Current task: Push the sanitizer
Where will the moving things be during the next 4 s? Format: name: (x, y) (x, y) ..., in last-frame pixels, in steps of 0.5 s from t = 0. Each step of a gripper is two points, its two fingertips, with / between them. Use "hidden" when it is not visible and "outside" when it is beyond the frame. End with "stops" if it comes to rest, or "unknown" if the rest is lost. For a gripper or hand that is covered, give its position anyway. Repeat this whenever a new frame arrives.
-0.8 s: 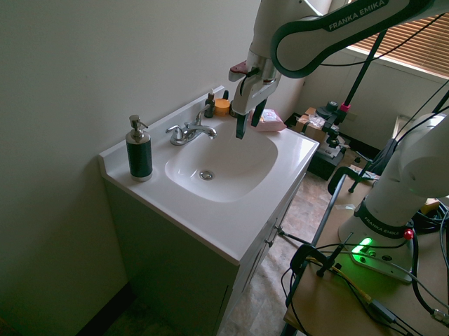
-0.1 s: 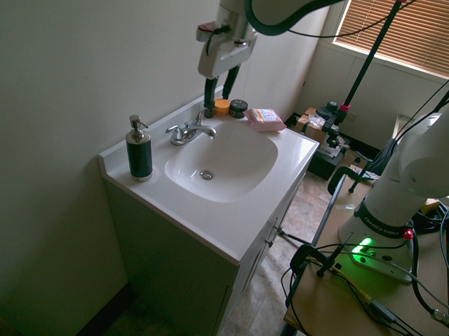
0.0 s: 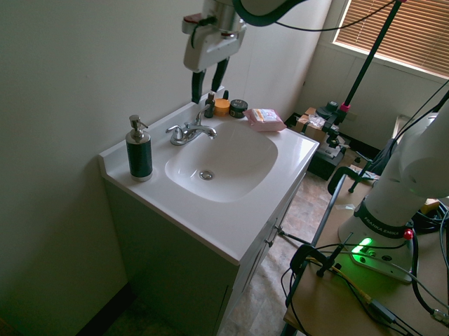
robot gripper: (196, 104)/(214, 92) (160, 98)/(176, 89) (139, 104)/(150, 98) (137, 112)/(143, 109) (133, 113)/(136, 112) (134, 116)/(137, 115) (136, 121)/(138, 120) (134, 123)/(137, 123) (152, 104)/(155, 103)

